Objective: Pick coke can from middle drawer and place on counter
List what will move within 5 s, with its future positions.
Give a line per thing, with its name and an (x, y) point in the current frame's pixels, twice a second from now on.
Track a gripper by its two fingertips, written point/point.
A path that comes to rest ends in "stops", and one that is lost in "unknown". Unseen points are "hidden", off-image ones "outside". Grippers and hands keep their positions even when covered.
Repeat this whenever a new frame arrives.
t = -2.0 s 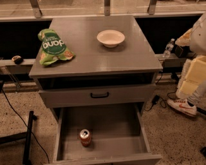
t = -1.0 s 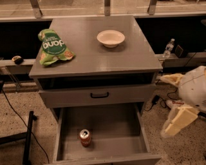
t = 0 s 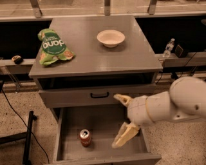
red coke can: (85, 138) (85, 138) (85, 138) (85, 138) (85, 138) (85, 138) (85, 138) (85, 138) (85, 139) (86, 136) (92, 132)
robot gripper: (114, 96)/(114, 146) (110, 98)/(115, 146) (103, 103)/(106, 149) (96, 108)/(96, 151) (94, 111)/(93, 152) (93, 115)/(91, 154) (90, 120)/(87, 153) (87, 123)/(82, 150) (82, 129)/(78, 144) (82, 127)/(79, 141) (88, 122)/(86, 136)

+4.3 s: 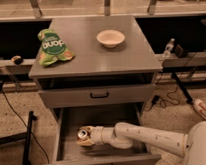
red coke can: (84, 138) (90, 133) (95, 130) (100, 126) (105, 115) (111, 101) (112, 94) (110, 81) (113, 56) (121, 43) (120, 47)
robot gripper: (80, 129)/(77, 142) (86, 124)/(84, 138) (90, 120)/(89, 134) (95, 116)/(94, 131) (100, 105)/(99, 120) (106, 89)/(105, 105) (106, 82)/(106, 98) (103, 68)/(103, 84) (108, 42)/(105, 57) (116, 29)/(111, 41) (116, 34)/(111, 44)

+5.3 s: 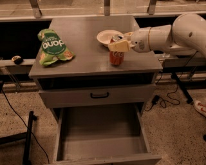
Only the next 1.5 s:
red coke can: (117, 50) (113, 52) stops
robot gripper: (113, 37)/(108, 46) (110, 38)/(104, 49) (111, 36)/(102, 52) (122, 21)/(112, 52)

